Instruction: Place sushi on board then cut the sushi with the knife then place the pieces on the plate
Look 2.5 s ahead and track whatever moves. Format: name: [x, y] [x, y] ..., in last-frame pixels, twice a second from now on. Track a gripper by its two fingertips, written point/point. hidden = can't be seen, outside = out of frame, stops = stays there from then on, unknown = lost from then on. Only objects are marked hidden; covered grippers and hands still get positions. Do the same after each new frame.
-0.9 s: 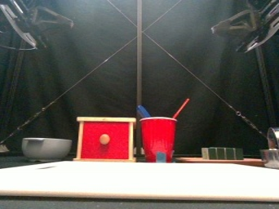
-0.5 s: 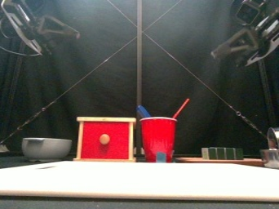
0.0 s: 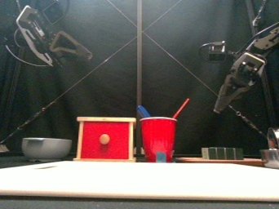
green toy sushi roll: [222, 154] [222, 154] [222, 154] [222, 152] [222, 140] [225, 112]
robot's right gripper: [218, 102]/[215, 107] [219, 130]/[213, 129] [222, 145]/[214, 142] [221, 153]/[215, 150] [217, 134]/[212, 133] [218, 103]/[218, 110]

